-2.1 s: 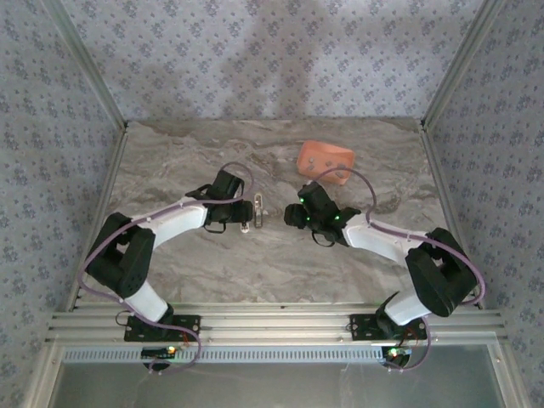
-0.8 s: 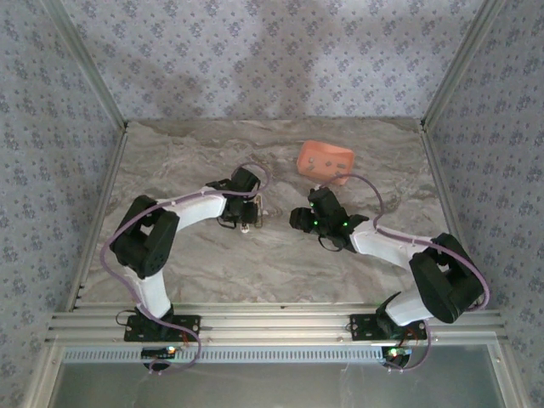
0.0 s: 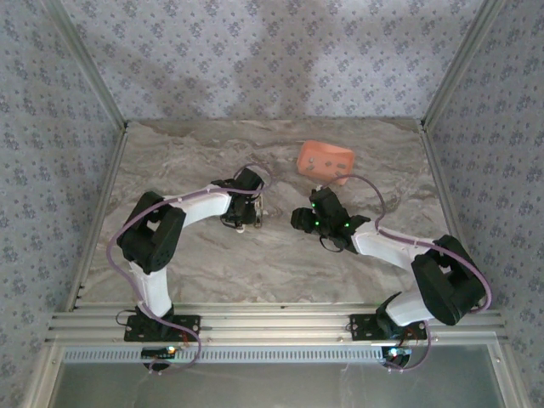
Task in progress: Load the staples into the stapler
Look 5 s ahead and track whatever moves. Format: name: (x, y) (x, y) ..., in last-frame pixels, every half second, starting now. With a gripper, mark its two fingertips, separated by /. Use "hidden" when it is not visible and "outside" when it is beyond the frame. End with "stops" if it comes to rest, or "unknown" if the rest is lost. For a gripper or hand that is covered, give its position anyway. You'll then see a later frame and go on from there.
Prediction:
orange plastic tray: (326, 161) (326, 161) (326, 161) (326, 163) (326, 171) (326, 182) (325, 196) stops
silver staple strip: (341, 165) (341, 165) hidden hidden hidden hidden hidden (342, 207) stops
robot's left gripper: (237, 217)/(246, 218) (230, 212)/(247, 213) (218, 205)/(243, 203) (208, 207)/(233, 204) (208, 207)/(232, 203) (207, 210)/(231, 207) (206, 213)/(231, 209) (212, 215)/(235, 211) (209, 220)/(231, 213) stops
robot's right gripper: (295, 217)/(308, 220) (298, 216)/(311, 218) (307, 185)/(324, 186) (323, 162)/(338, 163) (327, 177)/(339, 177) (326, 193)/(338, 193) (320, 212)/(334, 212) (323, 192)/(337, 187) (314, 192)/(327, 192) (313, 195)/(327, 199) (325, 202)/(339, 196)

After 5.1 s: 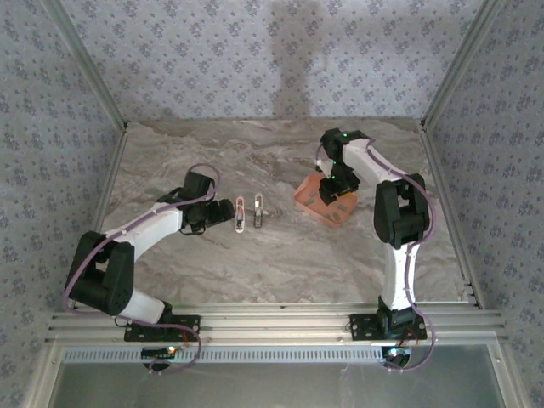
robot's right gripper: (330, 203)/(343, 197) (337, 208)/(346, 202) (338, 208)/(346, 202) (339, 208)/(343, 205) (337, 201)/(341, 198) (333, 200)/(340, 197) (338, 203)/(346, 201) (337, 206)/(344, 203) (339, 208)/(343, 206) (341, 198)/(345, 197) (314, 204)/(318, 202)

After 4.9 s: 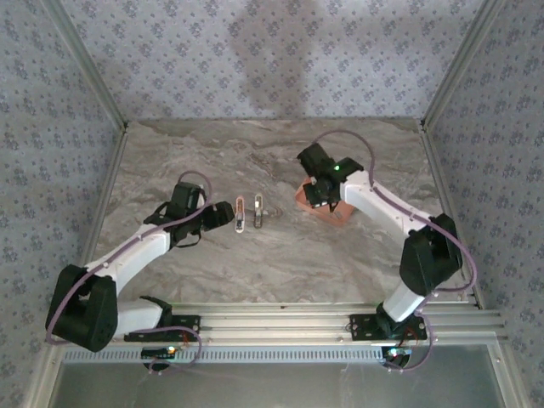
robot's left gripper: (209, 221)/(230, 213) (210, 233)/(230, 225) (210, 235)/(230, 229) (210, 235)/(230, 230) (210, 237)/(230, 231) (210, 237)/(230, 231) (210, 237)/(230, 231) (210, 237)/(230, 231) (210, 236)/(230, 231) (208, 237)/(228, 231) (205, 236)/(226, 230)
robot's right gripper: (320, 197)/(324, 195) (293, 234)/(297, 233) (287, 251)/(291, 250) (289, 256)/(293, 255) (286, 255)/(295, 254) (286, 252)/(294, 251) (287, 252)/(293, 251) (288, 253)/(293, 252) (289, 252)/(292, 252) (271, 218)/(275, 218) (258, 212)/(262, 212)

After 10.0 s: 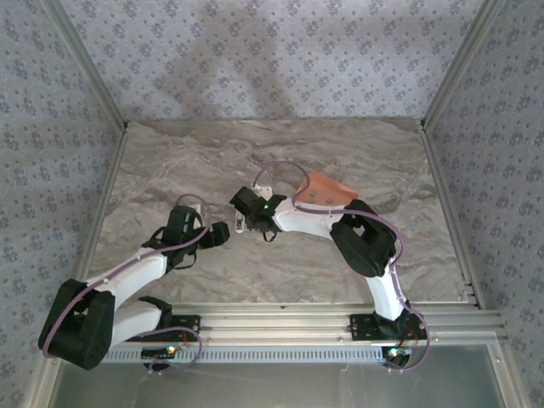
robot's left gripper: (204, 235)/(225, 230) (204, 235)/(225, 229) (204, 234)/(225, 229) (204, 235)/(225, 229) (204, 235)/(225, 229) (205, 232)/(226, 226) (207, 222)/(229, 217) (210, 203)/(232, 201) (226, 187)/(246, 186) (239, 180)/(254, 181) (256, 187)/(268, 188)
robot's right gripper: (258, 218)/(265, 218) (259, 213)/(266, 213) (263, 218)/(271, 219) (263, 221)/(269, 222) (263, 221)/(268, 222) (263, 220)/(268, 221) (265, 214)/(272, 215) (274, 219)/(281, 220) (274, 221)/(281, 223) (271, 226)/(277, 228) (266, 230)/(272, 232)

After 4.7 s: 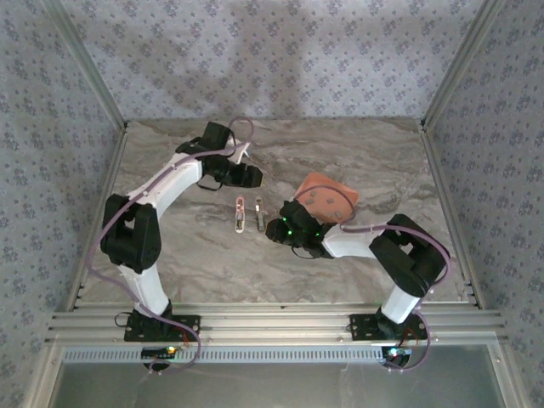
robot's left gripper: (247, 183)/(261, 183) (260, 190)/(272, 191) (263, 194)/(275, 195) (265, 196)/(275, 198) (265, 204)/(274, 205) (263, 211)/(273, 212) (244, 195)/(257, 194) (233, 199)/(246, 198) stops
robot's right gripper: (269, 229)/(275, 231) (265, 230)/(271, 232) (266, 230)/(271, 232) (266, 229)/(271, 231) (267, 229)/(272, 230) (268, 228)/(273, 229) (268, 215)/(278, 218) (259, 215)/(268, 218) (261, 223)/(267, 225) (257, 219)/(271, 221) (250, 219)/(265, 218)

